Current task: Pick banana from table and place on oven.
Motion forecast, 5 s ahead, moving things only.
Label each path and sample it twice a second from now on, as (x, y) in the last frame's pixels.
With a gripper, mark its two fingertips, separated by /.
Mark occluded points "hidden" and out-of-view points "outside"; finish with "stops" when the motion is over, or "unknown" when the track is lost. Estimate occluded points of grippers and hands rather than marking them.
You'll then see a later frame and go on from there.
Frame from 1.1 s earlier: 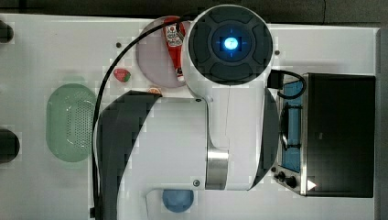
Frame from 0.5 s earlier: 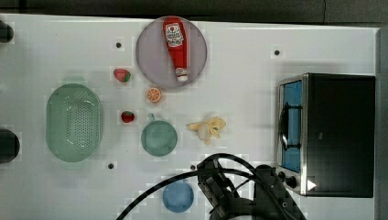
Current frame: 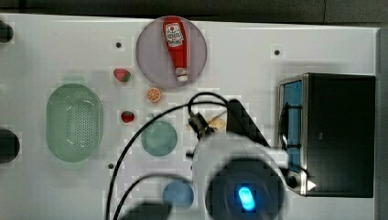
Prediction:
peeled yellow toy banana: (207, 129) (207, 129) (207, 129) (207, 131) (207, 131) (209, 126) (215, 120) (254, 120) (304, 136) (346, 150) (344, 145)
gripper: (224, 161)/(202, 128) (217, 153)/(201, 128) (224, 144)/(210, 122) (219, 141)/(207, 122) (213, 132)/(207, 123) (214, 136)/(208, 127) (225, 121)/(216, 107) (267, 118)/(258, 102) (339, 131)/(330, 118) (363, 153)/(354, 141) (360, 154)/(342, 133)

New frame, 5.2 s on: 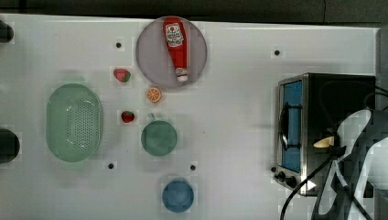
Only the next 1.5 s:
gripper: (364, 154)/(344, 129) (350, 155)/(325, 130) (283, 131)/(253, 98) (218, 138)/(191, 103)

